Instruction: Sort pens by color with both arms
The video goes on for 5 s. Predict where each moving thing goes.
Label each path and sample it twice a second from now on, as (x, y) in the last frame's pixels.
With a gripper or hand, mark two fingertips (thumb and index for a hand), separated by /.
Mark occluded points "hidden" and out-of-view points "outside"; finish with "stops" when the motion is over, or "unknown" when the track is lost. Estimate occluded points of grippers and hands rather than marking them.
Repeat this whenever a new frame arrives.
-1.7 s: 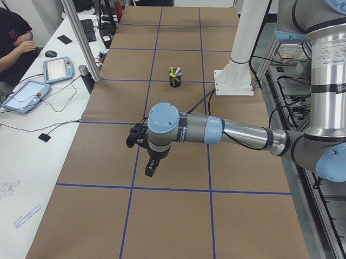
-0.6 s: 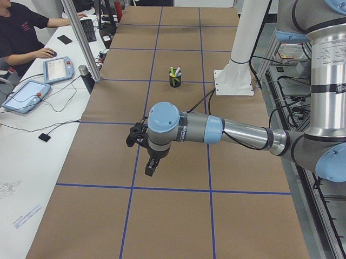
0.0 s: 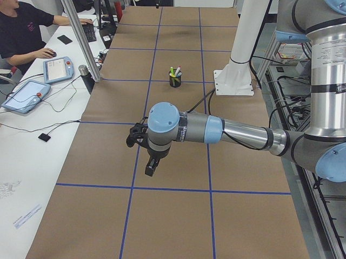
robot's right gripper: (158, 9)/(159, 6) (155, 22)/(158, 19) (156, 30)/(160, 27) (159, 40)/(166, 37) (165, 44)/(173, 40) (166, 50)/(175, 46) (164, 63)/(173, 59) (173, 72)/(181, 67) (176, 74)/(184, 68) (177, 75)/(184, 69) (178, 76)/(185, 71)

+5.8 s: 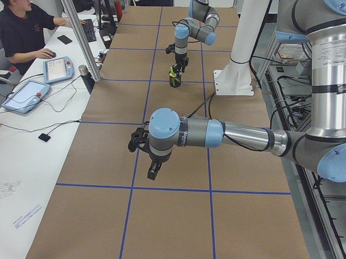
blue marker: (176, 75) (176, 75) (176, 75) (176, 75) (176, 71) (177, 66) (177, 61) (173, 59) (167, 59) (161, 59) (158, 62)
hand on the right: (81, 23)/(86, 23) (81, 23)/(86, 23) (79, 23)/(84, 23) (71, 24)/(75, 23) stops
robot's left gripper: (153, 175)/(162, 156) (153, 175)/(162, 156) (153, 175)/(162, 156) (153, 175)/(162, 156) (153, 175)/(162, 156) (153, 174)/(161, 155) (147, 161)/(154, 143) (140, 133)/(145, 117) (147, 98)/(149, 84) (158, 79)/(157, 66) (165, 71)/(164, 59)
robot's right gripper: (178, 77)/(183, 73) (178, 77)/(183, 74) (179, 77)/(182, 75) (180, 76)/(182, 75) (180, 75)/(182, 74) (183, 69)/(184, 68) (182, 59)/(184, 58) (176, 51)/(177, 50) (171, 50)/(172, 48) (165, 57)/(165, 56) (161, 63)/(161, 62)

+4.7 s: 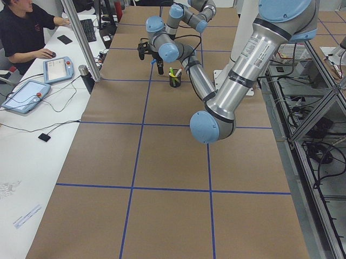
blue marker: (158, 59) (158, 63) (157, 68) (157, 70) stops
hand on the right: (69, 24)/(73, 23) (69, 24)/(73, 23) (69, 24)/(73, 23) (61, 30)/(65, 29) (43, 42)/(47, 44) (29, 54)/(32, 56) (32, 58)/(35, 60) stops
robot's left gripper: (161, 74)/(160, 62) (166, 71)/(165, 59) (169, 70)/(167, 59) (170, 71)/(168, 60) (173, 70)/(169, 60) (173, 69)/(169, 61) (174, 71)/(170, 64) (178, 72)/(175, 66) (181, 73)/(178, 67) (181, 73)/(179, 69) (183, 73)/(181, 70)
robot's right gripper: (163, 58)/(164, 57) (161, 66)/(161, 65) (163, 70)/(163, 68) (164, 71)/(164, 64) (165, 62)/(165, 55) (165, 51)/(164, 44) (166, 48)/(164, 41) stops

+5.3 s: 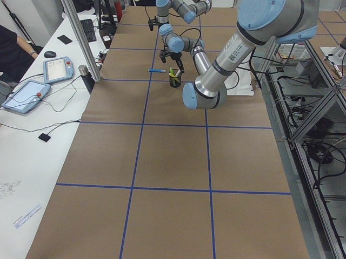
white marker with red cap: (176, 77) (176, 77) (176, 77) (177, 75) (179, 70) (180, 64) (164, 64) (149, 64) (148, 67) (150, 71) (154, 75)
robot's left gripper: (183, 73)/(182, 70) (183, 73)/(183, 71) (183, 73)/(183, 71) (184, 72)/(183, 70) (187, 66)/(186, 65) (189, 59)/(189, 58) (172, 60)/(172, 58) (156, 63)/(156, 62) (154, 66)/(154, 64) (156, 65)/(156, 63) (157, 64)/(158, 61)

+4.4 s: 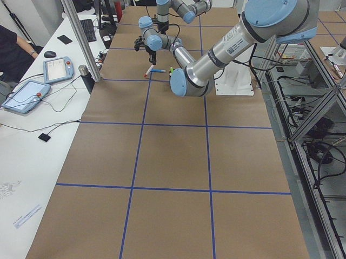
white marker with red cap: (150, 70) (154, 74) (157, 78) stops
robot's left gripper: (155, 65)/(155, 63) (158, 65)/(159, 62) (152, 63)/(153, 60) (155, 71)/(156, 68) (155, 78)/(156, 75) (151, 83)/(153, 80) stops
robot's right gripper: (164, 49)/(163, 42) (163, 49)/(163, 43) (162, 51)/(162, 45) (160, 58)/(162, 52) (158, 62)/(165, 57) (157, 64)/(167, 61) (166, 69)/(175, 65) (168, 71)/(176, 67) (168, 72)/(175, 69) (168, 71)/(174, 69) (167, 70)/(173, 68)

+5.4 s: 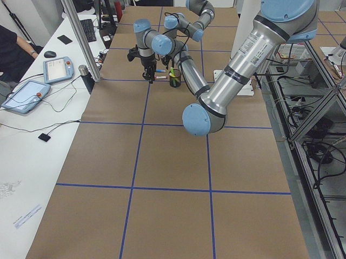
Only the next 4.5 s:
green highlighter: (174, 76) (174, 76) (174, 76) (174, 76) (174, 74) (171, 71) (169, 67) (166, 64) (161, 64) (159, 64)
robot's right gripper: (167, 70)/(173, 68) (168, 71)/(173, 69) (169, 71)/(173, 69) (170, 70)/(172, 69) (171, 69)/(173, 69) (171, 65)/(173, 64) (165, 59)/(167, 58) (163, 55)/(165, 54) (158, 55)/(160, 54) (153, 58)/(154, 57)

